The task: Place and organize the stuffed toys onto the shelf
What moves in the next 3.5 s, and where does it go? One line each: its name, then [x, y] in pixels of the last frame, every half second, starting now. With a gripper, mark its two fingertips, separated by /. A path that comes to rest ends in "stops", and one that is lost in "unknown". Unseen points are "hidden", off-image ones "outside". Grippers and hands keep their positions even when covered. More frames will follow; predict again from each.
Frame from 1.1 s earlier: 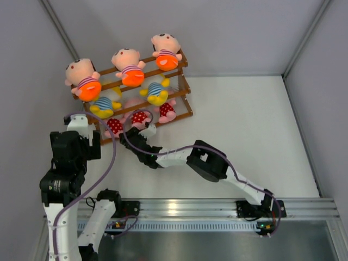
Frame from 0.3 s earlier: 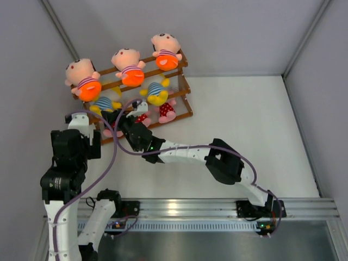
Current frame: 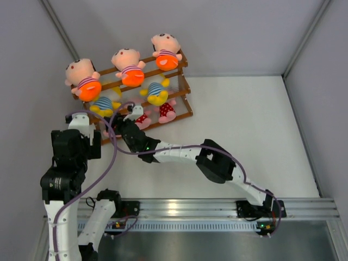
robot's left gripper: [66, 145]/[92, 144] [66, 145]/[92, 144] [67, 145]/[93, 144] [67, 145]/[93, 144] [67, 145]/[93, 144] [67, 145]/[93, 144] [68, 146]/[94, 146] [76, 159]/[99, 160]
robot's right gripper: [105, 117]/[115, 117] [120, 116]/[121, 116] [118, 112]/[124, 110] [107, 108]/[116, 106] [115, 112]/[116, 112] [118, 112]/[123, 108] [122, 125]/[137, 113] [195, 123]/[214, 118]

